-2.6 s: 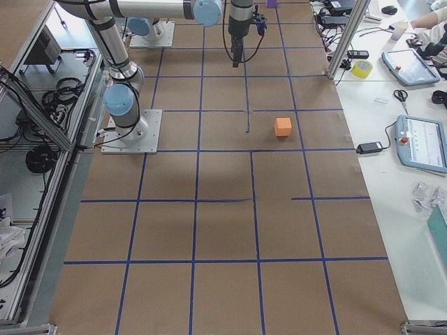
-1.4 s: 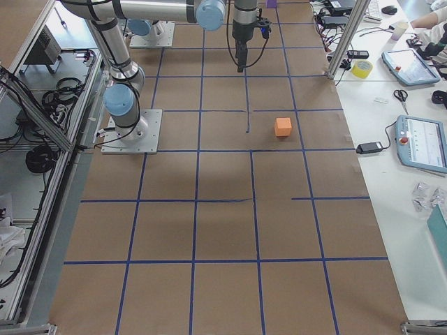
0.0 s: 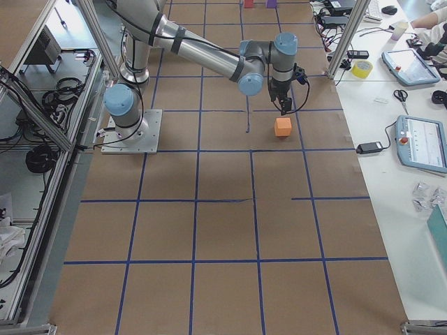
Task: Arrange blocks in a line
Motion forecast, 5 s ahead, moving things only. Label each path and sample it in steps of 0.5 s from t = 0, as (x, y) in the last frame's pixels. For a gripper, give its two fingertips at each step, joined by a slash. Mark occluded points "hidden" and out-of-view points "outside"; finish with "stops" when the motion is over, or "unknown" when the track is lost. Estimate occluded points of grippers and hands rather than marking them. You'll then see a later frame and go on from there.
orange block: (283, 127) (282, 127) (283, 122) (285, 116) (285, 108) (277, 86) (270, 63) stops
robot's left gripper: outside outside outside outside outside outside outside outside outside/(239, 1) (249, 3)/(250, 12) (260, 23)/(258, 32)
robot's right gripper: (273, 101)/(283, 114) (284, 115)/(290, 128) (287, 120)/(291, 133) (289, 122)/(292, 130) (290, 95)/(292, 103) (281, 68)/(282, 75) (275, 59)/(275, 65) (272, 56)/(273, 64) (273, 45)/(274, 56) (271, 45)/(271, 56) (246, 36)/(246, 49)

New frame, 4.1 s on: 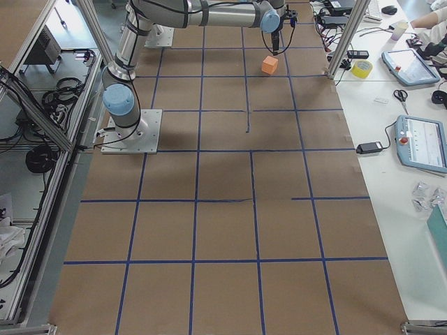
orange block: (270, 65) (270, 65) (270, 65) (270, 65) (270, 65) (270, 65) (270, 65) (269, 65) (269, 60) (270, 40) (270, 20)
robot's left gripper: outside/(240, 3) (253, 8)/(254, 17) (261, 28)/(258, 38) (265, 44)/(258, 53) (269, 51)/(261, 60) (270, 56)/(262, 65) (272, 59)/(264, 68) (272, 62)/(265, 69) (271, 61)/(266, 66) (275, 39)/(273, 45) (271, 16)/(271, 22)
robot's right gripper: (274, 44)/(275, 55) (268, 43)/(268, 54) (240, 33)/(239, 46) (243, 37)/(242, 52) (244, 44)/(243, 59) (240, 46)/(238, 60) (238, 41)/(236, 55) (238, 41)/(235, 55) (237, 39)/(235, 53) stops

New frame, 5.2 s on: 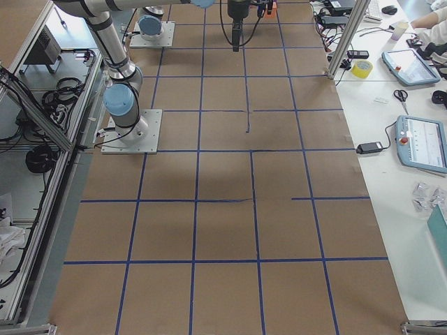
orange block: (270, 10) hidden hidden hidden hidden hidden (261, 2) stops
robot's left gripper: (268, 9)/(269, 14) outside outside outside outside outside outside outside/(261, 2) stops
robot's right gripper: (238, 37)/(236, 51) (237, 37)/(235, 51) (237, 38)/(235, 52) (235, 41)/(233, 55) (234, 45)/(232, 58) (234, 46)/(232, 59) (234, 51)/(231, 64) stops

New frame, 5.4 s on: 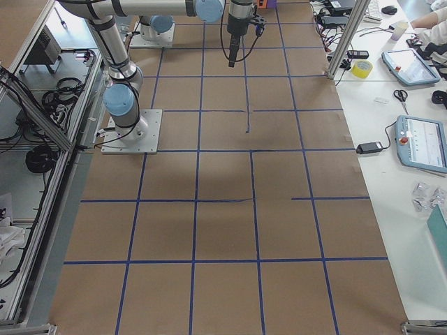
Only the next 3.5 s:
robot's left gripper: (260, 1)/(260, 5) outside/(261, 3) outside outside outside outside outside outside
robot's right gripper: (233, 54)/(231, 66) (233, 54)/(231, 66) (233, 53)/(231, 66) (233, 52)/(231, 64) (233, 42)/(231, 56) (236, 40)/(235, 54) stops

